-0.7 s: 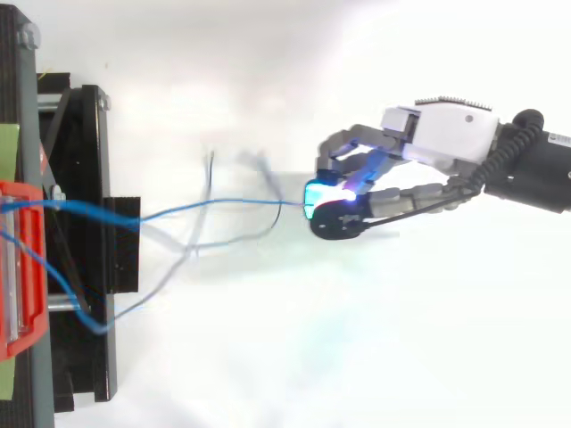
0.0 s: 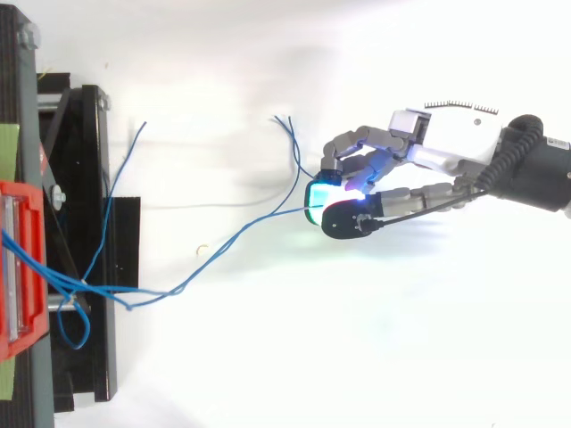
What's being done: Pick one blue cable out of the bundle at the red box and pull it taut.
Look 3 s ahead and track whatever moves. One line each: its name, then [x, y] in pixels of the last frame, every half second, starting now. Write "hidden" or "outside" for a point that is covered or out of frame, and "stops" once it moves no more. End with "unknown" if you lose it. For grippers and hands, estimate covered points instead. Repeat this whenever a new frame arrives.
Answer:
blue cable: [205, 264] [231, 254] [227, 259] stops
blue cable: [186, 282] [137, 296] [128, 276] stops

